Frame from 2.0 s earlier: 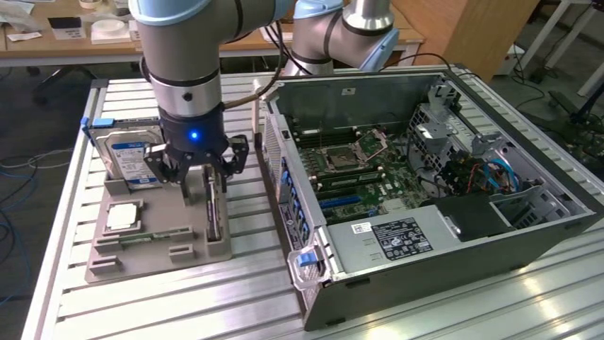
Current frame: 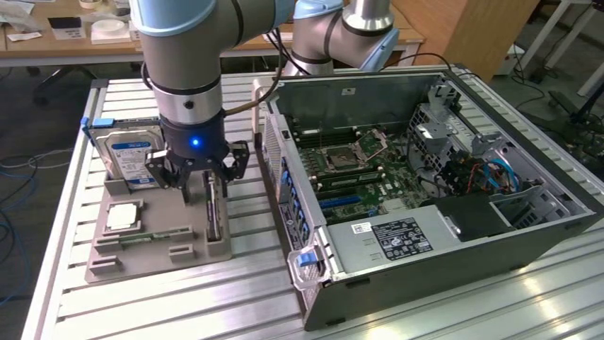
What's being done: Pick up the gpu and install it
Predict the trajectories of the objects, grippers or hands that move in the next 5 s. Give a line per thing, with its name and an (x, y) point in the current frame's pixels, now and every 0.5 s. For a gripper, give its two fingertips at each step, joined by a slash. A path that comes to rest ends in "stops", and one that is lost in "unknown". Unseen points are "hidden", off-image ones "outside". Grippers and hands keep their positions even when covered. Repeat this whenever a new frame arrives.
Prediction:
gripper: (223, 195)/(188, 199) (224, 197)/(189, 202) (225, 200)/(191, 205) (226, 202)/(193, 207) (227, 204)/(193, 209) (227, 205)/(194, 210) (225, 206)/(197, 210) (223, 207)/(200, 210) (221, 207)/(202, 210) stops

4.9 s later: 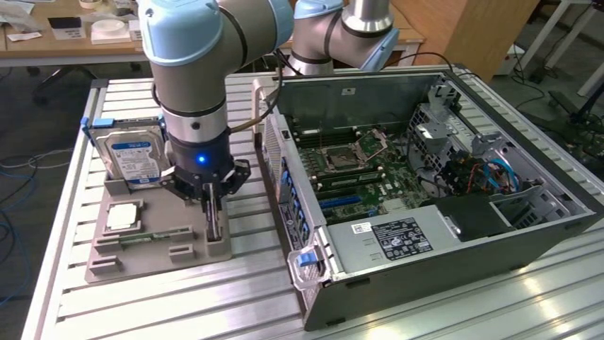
black graphics card: (212, 204) (212, 204) (212, 204) (212, 203) (211, 197) (209, 192) (208, 186) (206, 179) (204, 169) (202, 158) (200, 147)
gripper: (217, 208)/(206, 209) (217, 208)/(206, 209) (217, 208)/(206, 209) (217, 207)/(206, 208) (217, 205)/(206, 206) (216, 198)/(205, 199) (215, 189)/(203, 190) (213, 180)/(201, 181) (212, 170)/(199, 171) (210, 159)/(197, 160) (209, 148)/(195, 149)

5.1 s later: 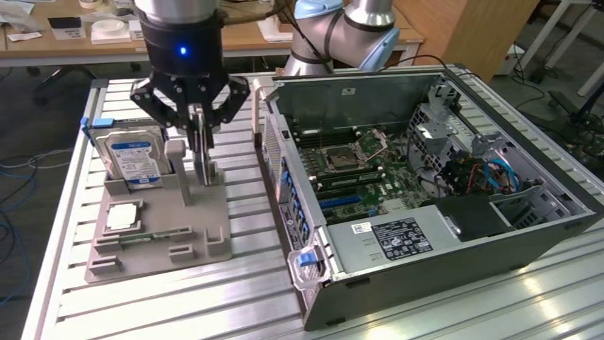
black graphics card: (200, 144) (198, 129) (195, 114) (194, 110) (194, 108) stops
gripper: (209, 145)/(195, 146) (207, 133)/(192, 134) (205, 119)/(190, 120) (204, 116)/(189, 117) (205, 114)/(189, 115) (204, 107)/(188, 108) (204, 111)/(189, 112) stops

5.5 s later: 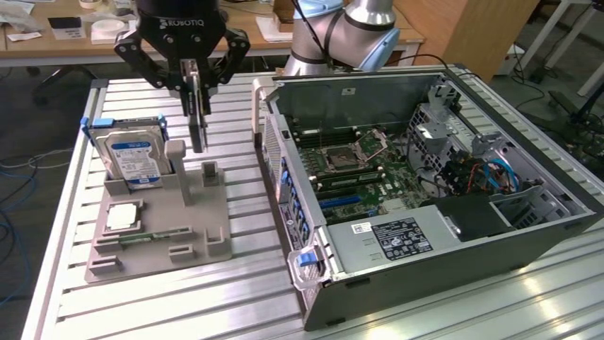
black graphics card: (194, 105) (195, 105) (197, 104) (201, 101) (208, 98) (227, 97) (247, 97) (265, 98) (284, 99) (302, 99) (321, 100)
gripper: (205, 112)/(190, 113) (205, 112)/(190, 113) (205, 111)/(190, 112) (206, 107)/(190, 108) (217, 106)/(202, 107) (235, 104)/(220, 105) (253, 104)/(239, 105) (270, 104)/(256, 105) (287, 104)/(273, 105) (303, 104)/(290, 105) (318, 103)/(306, 104)

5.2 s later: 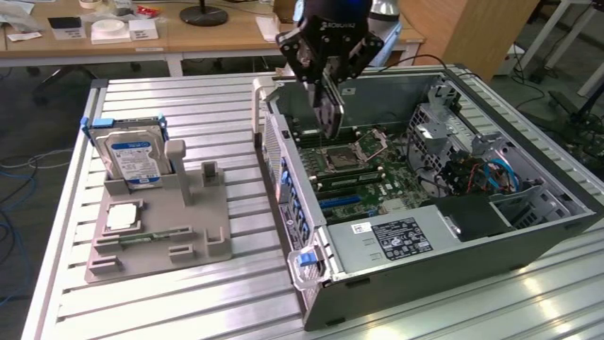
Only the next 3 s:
black graphics card: (328, 100) (345, 100) (362, 100) (379, 100) (394, 101) (406, 103) (418, 104)
gripper: (326, 103)/(314, 104) (344, 103)/(333, 104) (359, 103)/(347, 104) (374, 102)/(363, 103) (387, 102)/(376, 103) (400, 102)/(389, 104) (411, 103)/(401, 104)

